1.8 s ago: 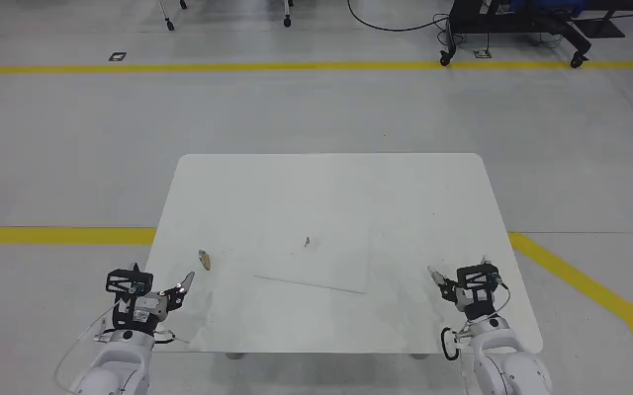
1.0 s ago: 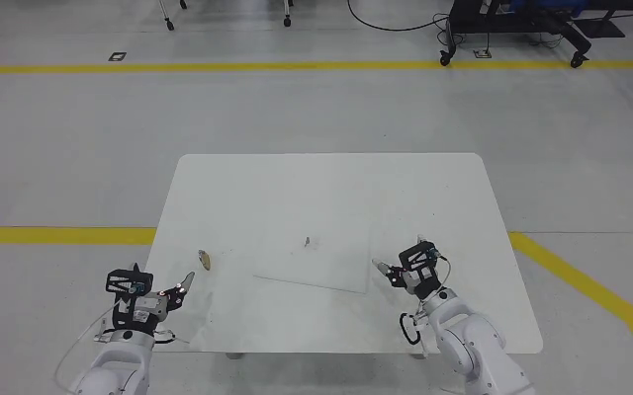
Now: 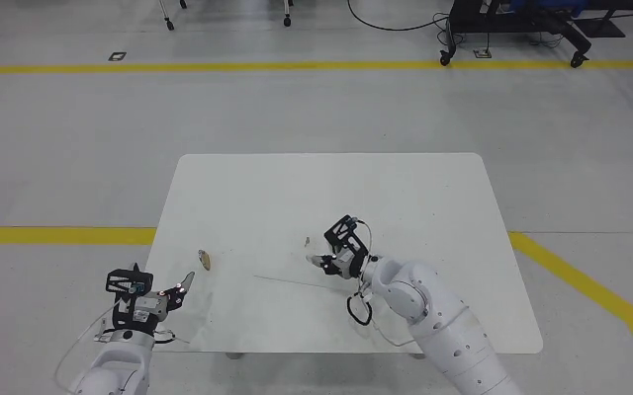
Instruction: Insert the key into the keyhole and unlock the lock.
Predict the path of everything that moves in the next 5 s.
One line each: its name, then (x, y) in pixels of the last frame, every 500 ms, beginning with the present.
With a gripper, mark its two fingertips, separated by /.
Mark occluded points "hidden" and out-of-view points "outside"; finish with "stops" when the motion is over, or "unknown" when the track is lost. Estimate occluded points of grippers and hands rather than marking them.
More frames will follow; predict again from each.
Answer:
small silver key: (307, 242) (307, 242) (307, 242) (303, 238) (339, 235) (368, 243) (373, 245) (373, 245) (373, 245) (370, 245) (357, 249)
robot's left gripper: (133, 267)/(197, 276) (133, 267)/(197, 276) (133, 267)/(197, 276) (133, 267)/(197, 276) (133, 267)/(197, 276) (133, 267)/(197, 276) (141, 255)/(194, 273) (244, 240)/(278, 273) (240, 244)/(270, 275) (282, 267)/(270, 281) (313, 263)/(319, 292)
robot's right gripper: (306, 260)/(328, 240) (298, 251)/(315, 239) (294, 250)/(308, 240) (301, 239)/(302, 239) (334, 231)/(335, 231) (378, 244)/(378, 244) (378, 244)/(378, 244) (378, 244)/(378, 244) (378, 244)/(378, 244) (378, 244)/(378, 244) (347, 247)/(347, 246)

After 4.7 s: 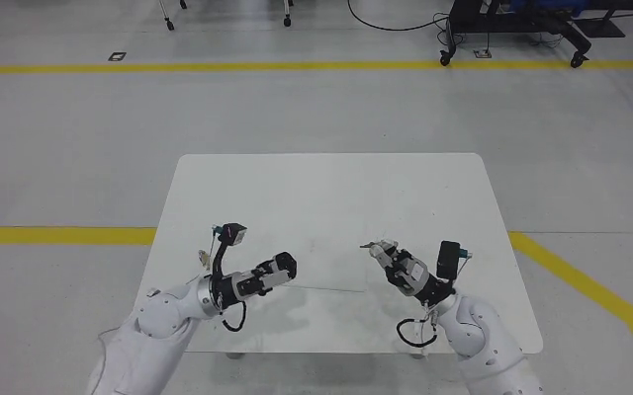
small silver key: (368, 246) (350, 251) (332, 256) (333, 257) (324, 262) (323, 261) (322, 276) (322, 278) (322, 278) (323, 278) (347, 250)
robot's left gripper: (295, 262)/(287, 277) (314, 262)/(322, 292) (318, 258)/(324, 277) (320, 258)/(326, 274) (324, 263)/(326, 268) (322, 264)/(322, 264) (321, 278)/(321, 278) (323, 279)/(323, 279) (322, 278)/(322, 278) (313, 268)/(324, 281) (245, 224)/(266, 244)
robot's right gripper: (372, 245)/(372, 245) (342, 244)/(342, 244) (338, 251)/(338, 251) (338, 252)/(338, 251) (326, 258)/(326, 258) (331, 261)/(331, 260) (335, 277)/(331, 260) (326, 276)/(325, 271) (322, 280)/(322, 280) (324, 279)/(324, 279) (349, 251)/(348, 251)

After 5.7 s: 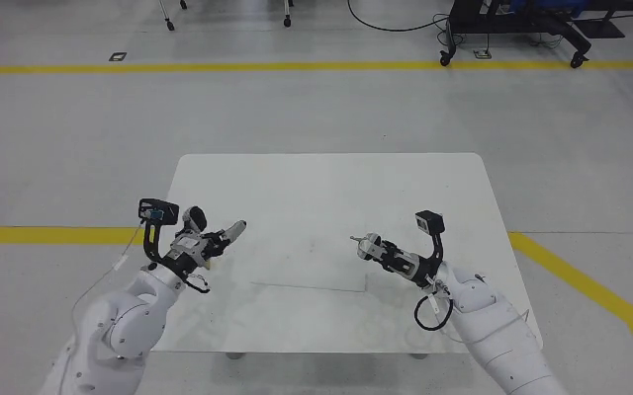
small silver key: (357, 239) (357, 239) (357, 239) (357, 239) (356, 239) (355, 241) (356, 243) (354, 242) (354, 240) (346, 253) (333, 272)
brass padlock: (205, 261) hidden hidden hidden hidden hidden hidden (244, 245) (278, 242) (286, 234) (294, 221)
robot's left gripper: (199, 212)/(247, 225) (154, 243)/(217, 250) (166, 249)/(214, 250) (186, 250)/(211, 251) (189, 252)/(209, 253) (201, 252)/(201, 252) (217, 240)/(217, 240) (241, 245)/(241, 245) (284, 235)/(285, 234) (274, 209)/(275, 209) (297, 221)/(297, 221)
robot's right gripper: (360, 243)/(360, 243) (360, 243)/(360, 243) (360, 243)/(360, 243) (360, 243)/(360, 243) (361, 244)/(359, 241) (360, 244)/(359, 242) (360, 243)/(360, 243) (354, 242)/(354, 241) (358, 240)/(358, 240) (351, 247)/(351, 247) (341, 268)/(341, 268)

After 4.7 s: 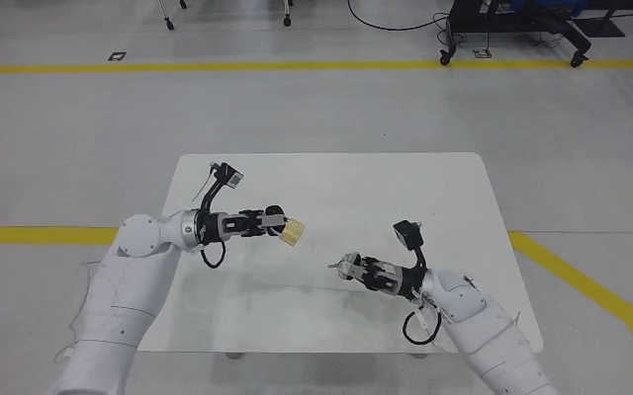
small silver key: (335, 266) (331, 276) (322, 272) (313, 267) (310, 262) (313, 265) (355, 214) (344, 203) (334, 218) (323, 232) (313, 246)
brass padlock: (289, 230) (297, 215) (305, 222) (313, 229) (317, 234) (315, 230) (312, 220) (328, 244) (325, 236) (321, 227) (318, 219)
robot's left gripper: (287, 218)/(287, 218) (294, 205)/(294, 205) (317, 211)/(317, 211) (318, 220)/(318, 220) (314, 225)/(314, 225) (312, 223)/(312, 223) (307, 214)/(307, 214) (324, 239)/(324, 239) (321, 231)/(321, 231) (311, 209)/(311, 209) (311, 214)/(311, 214)
robot's right gripper: (339, 266)/(339, 265) (335, 276)/(334, 275) (310, 276)/(310, 276) (304, 269)/(304, 268) (314, 259)/(314, 259) (316, 264)/(316, 263) (360, 215)/(359, 215) (348, 203)/(348, 203) (345, 205)/(345, 205) (334, 220)/(333, 220) (316, 244)/(316, 244)

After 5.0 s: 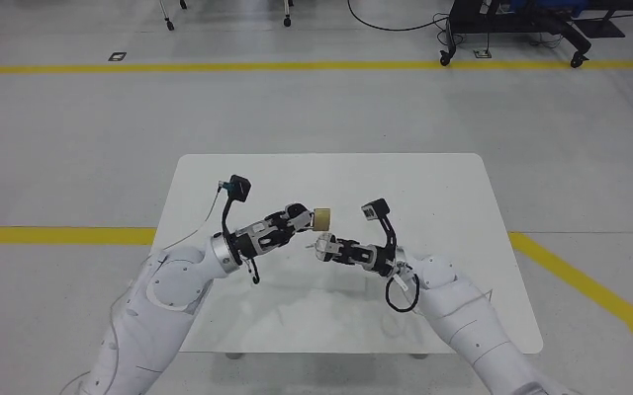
small silver key: (313, 246) (313, 246) (319, 237) (330, 226) (334, 207) (326, 211) (325, 217) (317, 229) (316, 237) (334, 226) (340, 233)
brass padlock: (318, 219) (319, 227) (322, 221) (314, 216) (326, 239) (322, 234) (321, 235) (314, 240) (306, 241) (292, 238) (291, 243)
robot's left gripper: (311, 214)/(311, 214) (314, 221)/(314, 221) (316, 227)/(317, 228) (308, 219)/(308, 219) (320, 242)/(320, 242) (315, 235)/(316, 235) (314, 228)/(315, 228) (310, 223)/(310, 223) (312, 222)/(312, 223) (300, 226)/(300, 226) (307, 238)/(307, 238)
robot's right gripper: (316, 244)/(316, 244) (317, 243)/(317, 243) (323, 233)/(323, 233) (335, 222)/(335, 222) (339, 205)/(338, 205) (330, 208)/(329, 208) (329, 214)/(329, 215) (320, 227)/(320, 227) (316, 237)/(316, 237) (341, 223)/(340, 223) (348, 230)/(348, 229)

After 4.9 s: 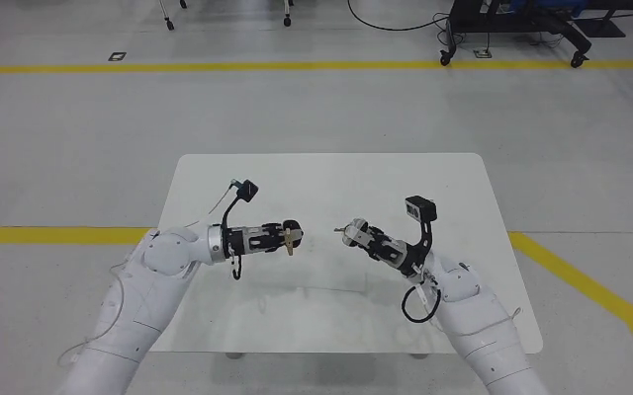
small silver key: (341, 230) (337, 243) (332, 256) (332, 261) (339, 272) (344, 276) (343, 264) (332, 253) (321, 259) (316, 269) (319, 275)
brass padlock: (289, 240) (301, 257) (314, 275) (313, 282) (311, 269) (313, 260) (316, 263) (315, 272) (310, 275) (309, 279) (305, 262)
robot's left gripper: (304, 233)/(304, 233) (307, 237)/(307, 237) (313, 269)/(313, 269) (313, 280)/(313, 280) (313, 261)/(313, 260) (309, 267)/(309, 266) (312, 265)/(312, 265) (318, 276)/(318, 276) (324, 278)/(324, 278) (317, 272)/(317, 272) (304, 243)/(304, 243)
robot's right gripper: (346, 229)/(346, 229) (349, 229)/(349, 229) (336, 257)/(336, 256) (336, 262)/(336, 262) (338, 272)/(338, 271) (347, 280)/(347, 280) (349, 265)/(349, 264) (330, 252)/(331, 252) (316, 265)/(316, 264) (322, 267)/(323, 266) (325, 282)/(325, 282)

